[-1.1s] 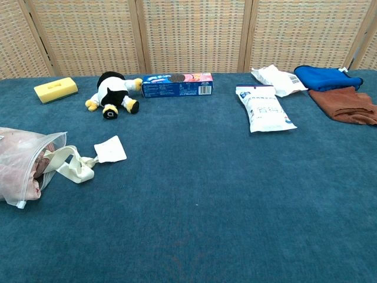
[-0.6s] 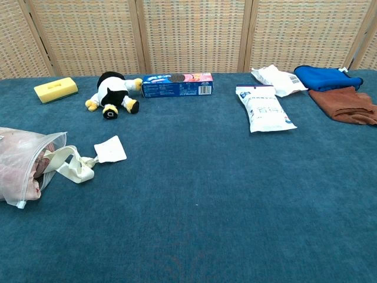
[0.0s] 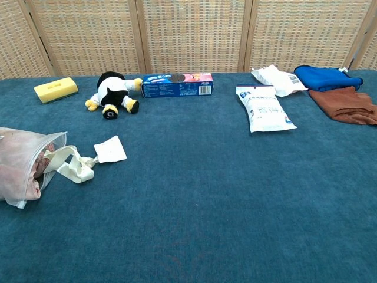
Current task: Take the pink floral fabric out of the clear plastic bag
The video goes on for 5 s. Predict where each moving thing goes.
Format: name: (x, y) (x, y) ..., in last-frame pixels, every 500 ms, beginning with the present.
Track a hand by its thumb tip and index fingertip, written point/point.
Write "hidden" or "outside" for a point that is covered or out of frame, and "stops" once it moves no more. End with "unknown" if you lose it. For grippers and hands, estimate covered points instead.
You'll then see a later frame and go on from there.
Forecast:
clear plastic zip bag: (19, 165) (20, 166) (31, 152) (50, 128) (117, 97) (218, 100) (267, 97) (281, 91) (287, 91) (289, 89) (269, 91)
pink floral fabric: (18, 165) (19, 166) (31, 153) (53, 129) (120, 96) (222, 99) (271, 96) (285, 90) (290, 90) (289, 89) (268, 92)
left robot hand: outside (0, 170)/(19, 127) (10, 159)/(31, 121) (40, 139)/(49, 101) (125, 107)/(119, 59) (215, 112)/(223, 65) (258, 110)/(265, 64) (274, 105)/(277, 59) (282, 104)/(284, 59) (285, 102)/(285, 57) (266, 102)/(266, 58)
right robot hand: outside outside outside outside outside outside outside (366, 49)/(318, 15) (345, 58)/(293, 13) (337, 65)/(279, 22) (322, 80)/(273, 36)

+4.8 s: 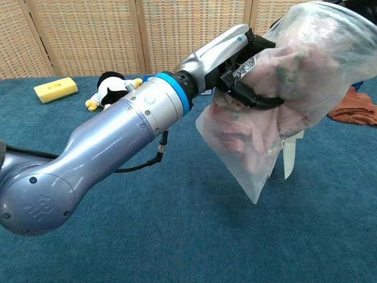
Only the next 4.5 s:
clear plastic zip bag: (287, 87) (242, 97) (192, 145) (207, 181) (209, 182) (210, 183) (212, 180) (211, 173) (106, 120) (45, 119)
pink floral fabric: (285, 88) (242, 98) (200, 142) (214, 180) (216, 181) (217, 181) (220, 179) (223, 173) (272, 135) (295, 147)
left robot hand: (285, 101)/(283, 56) (237, 103)/(240, 61) (173, 139)/(186, 99) (128, 151)/(160, 98) (131, 148)/(164, 116) (151, 156)/(173, 140) (155, 155)/(167, 146) (151, 143)/(157, 136) (48, 81)/(54, 73) outside
right robot hand: (331, 71)/(270, 28) (309, 94)/(277, 48) (264, 150)/(240, 116) (276, 187)/(250, 149) (280, 189)/(253, 150) (281, 189)/(254, 150) (284, 184)/(258, 147) (289, 177)/(265, 145) (352, 118)/(321, 92) (375, 129)/(350, 93)

